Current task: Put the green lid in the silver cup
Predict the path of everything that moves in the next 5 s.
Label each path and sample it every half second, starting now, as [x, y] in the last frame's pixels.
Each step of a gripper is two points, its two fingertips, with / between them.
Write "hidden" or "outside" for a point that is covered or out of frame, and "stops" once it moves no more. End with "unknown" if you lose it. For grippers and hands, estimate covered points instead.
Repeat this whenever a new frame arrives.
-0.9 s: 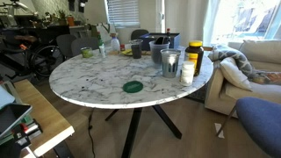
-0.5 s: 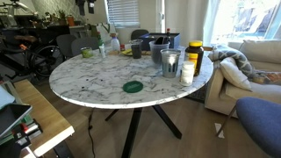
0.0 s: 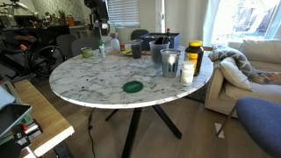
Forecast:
gripper: [106, 36]/[99, 40] [109, 47]/[103, 50] [136, 42]/[127, 44] [134, 78]/[127, 71] [131, 81]/[124, 75] [132, 77]/[126, 73] [131, 79]/[126, 75] [130, 81]/[128, 78] [131, 83]/[130, 81] [132, 83]/[131, 80] [133, 83]/[132, 82]

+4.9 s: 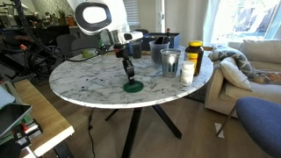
green lid: [133, 87] [135, 88] [139, 83] [144, 71] [150, 60] [156, 52] [162, 46] [165, 46] [168, 41] [169, 42] [171, 46]
gripper: [133, 83]/[131, 82] [134, 83]/[134, 82] [135, 77]/[135, 77] [134, 66]/[134, 67] [144, 53]/[144, 53] [150, 40]/[150, 41] [154, 43]/[154, 43] [157, 43]/[156, 44] [159, 38]/[159, 39] [160, 41]/[160, 42] [162, 44]/[162, 45]

